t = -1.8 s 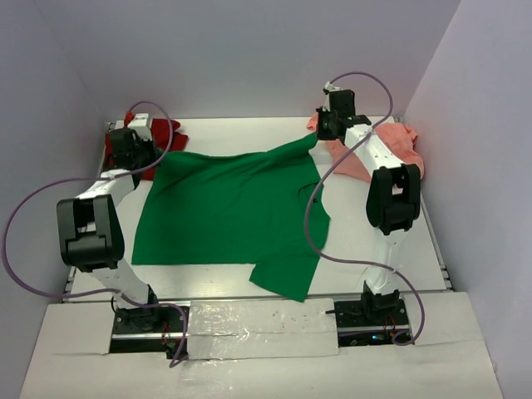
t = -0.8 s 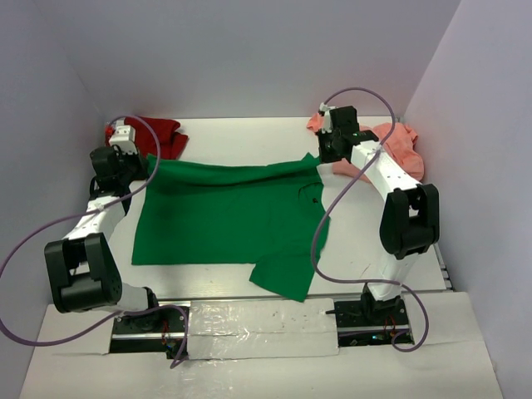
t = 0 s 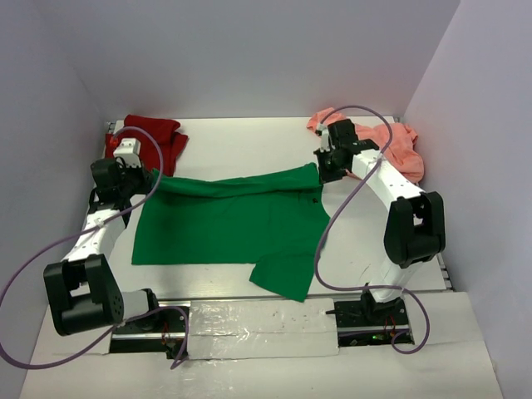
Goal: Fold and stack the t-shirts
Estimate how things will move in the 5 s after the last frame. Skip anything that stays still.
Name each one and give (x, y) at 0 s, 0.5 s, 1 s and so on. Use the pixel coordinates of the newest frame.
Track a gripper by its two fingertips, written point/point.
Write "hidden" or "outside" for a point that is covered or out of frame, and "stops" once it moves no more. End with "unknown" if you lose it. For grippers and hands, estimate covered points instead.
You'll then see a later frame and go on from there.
robot's left gripper: (153, 175)/(153, 175) (147, 183)/(147, 183) (141, 191)/(155, 191) (145, 196)/(153, 195) (153, 196)/(156, 195) (155, 201)/(156, 201) (149, 200)/(149, 200) (152, 201)/(152, 201) (154, 199)/(154, 199) (156, 191)/(156, 191) (156, 201)/(161, 200)
robot's right gripper: (320, 182)/(320, 182) (323, 196)/(323, 196) (317, 200)/(329, 196) (312, 201)/(325, 197) stops

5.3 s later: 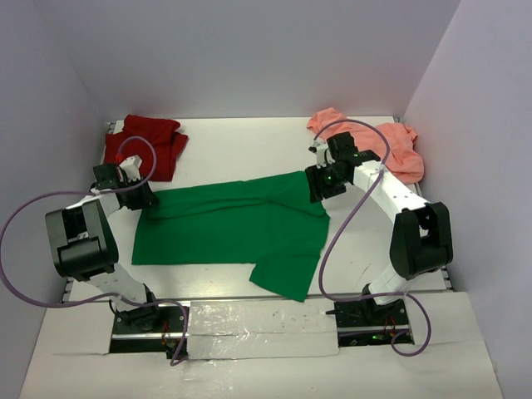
green t-shirt: (239, 227) (239, 227) (239, 227) (239, 227) (239, 227) (239, 227) (239, 227) (237, 226) (234, 217) (231, 206) (231, 202)
robot's left gripper: (153, 202)/(158, 201) (148, 201)/(153, 200) (155, 202)/(155, 202) (157, 202)/(157, 202) (157, 202)/(157, 202) (157, 202)/(157, 202) (156, 202)/(156, 202) (146, 185)/(146, 185) (134, 167)/(134, 167) (132, 133)/(132, 133) (141, 132)/(141, 132)
robot's right gripper: (311, 201)/(323, 197) (311, 203)/(323, 199) (311, 203)/(323, 199) (312, 215)/(324, 211) (318, 215)/(330, 210) (320, 212)/(324, 211) (323, 207)/(323, 207) (327, 192)/(327, 192) (327, 165)/(327, 165) (320, 142)/(320, 142) (321, 139)/(321, 139)

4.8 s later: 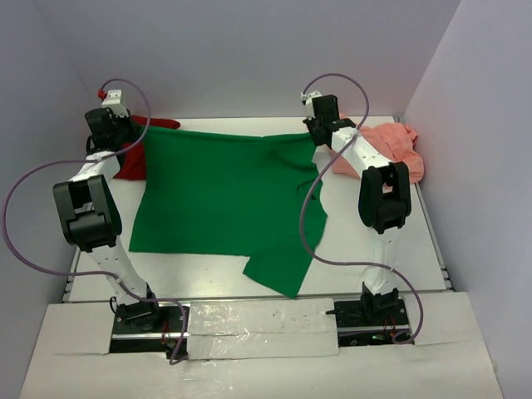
green t-shirt: (230, 199) (233, 207) (233, 210) (233, 214) stops
robot's left gripper: (139, 125)/(139, 125) (143, 148)/(143, 148) (141, 155)/(141, 155) (141, 174)/(141, 174) (139, 178)/(144, 178) (134, 176)/(147, 176) (142, 184)/(151, 182) (151, 195)/(157, 193) (151, 202)/(157, 200) (151, 197)/(158, 195) (160, 197)/(160, 197)
robot's right gripper: (321, 138)/(321, 138) (324, 152)/(324, 152) (330, 157)/(330, 157) (328, 167)/(328, 167) (325, 173)/(329, 171) (320, 175)/(331, 171) stops

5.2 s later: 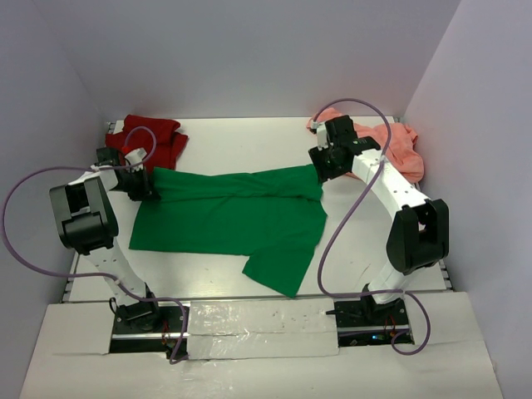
green t-shirt: (234, 218) (233, 218) (229, 219) (218, 219) stops
robot's left gripper: (159, 197)/(159, 197) (156, 195)/(156, 195) (149, 195)/(149, 195) (136, 196)/(136, 196) (130, 200)/(144, 197) (119, 203)/(136, 203) (104, 234)/(121, 231) (104, 240)/(121, 238) (102, 254)/(117, 250) (108, 256)/(121, 252) (114, 248)/(123, 244)
robot's right gripper: (320, 179)/(331, 174) (318, 183)/(329, 178) (317, 185)/(328, 180) (314, 187)/(325, 183) (297, 203)/(306, 198) (295, 225)/(302, 216) (290, 267)/(294, 254) (281, 280)/(284, 266) (279, 277)/(282, 263) (279, 271)/(282, 257) (278, 269)/(282, 255)

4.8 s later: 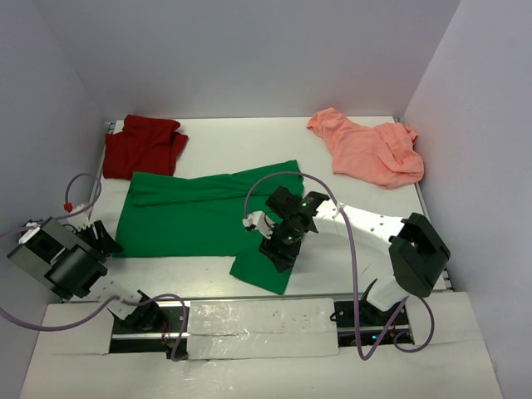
robot's left gripper: (110, 252)/(122, 247) (120, 246)/(125, 244) (124, 248)/(124, 248) (124, 250)/(124, 250) stops
robot's right gripper: (278, 271)/(282, 257) (280, 268)/(284, 254) (288, 279)/(292, 266) (287, 289)/(287, 269) (278, 297)/(275, 275) (287, 303)/(284, 281) (286, 303)/(282, 282) (285, 302)/(281, 284) (275, 289)/(271, 271) (270, 284)/(267, 265) (277, 291)/(274, 271)

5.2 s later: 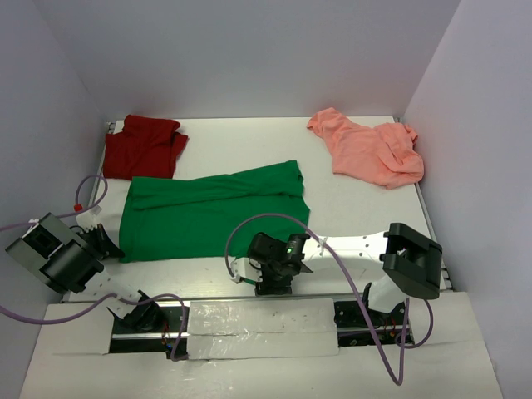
green t-shirt: (219, 220) (219, 220) (219, 220) (219, 221) (218, 221) (216, 217) (212, 207) (215, 203) (219, 199) stops
robot's left gripper: (123, 253)/(123, 253) (124, 253)/(124, 253) (124, 254)/(124, 254) (123, 254)/(123, 254) (123, 256)/(123, 256) (110, 244)/(110, 244) (106, 218)/(106, 218) (118, 203)/(118, 203) (115, 200)/(131, 197) (118, 201)/(137, 198) (128, 202)/(147, 202)
robot's right gripper: (278, 292)/(275, 272) (278, 298)/(275, 278) (278, 300)/(276, 282) (277, 292)/(276, 283) (276, 284)/(276, 284) (282, 253)/(282, 253) (278, 207)/(278, 207) (278, 180)/(278, 180) (290, 175)/(295, 168) (275, 185)/(286, 170) (273, 195)/(273, 195)

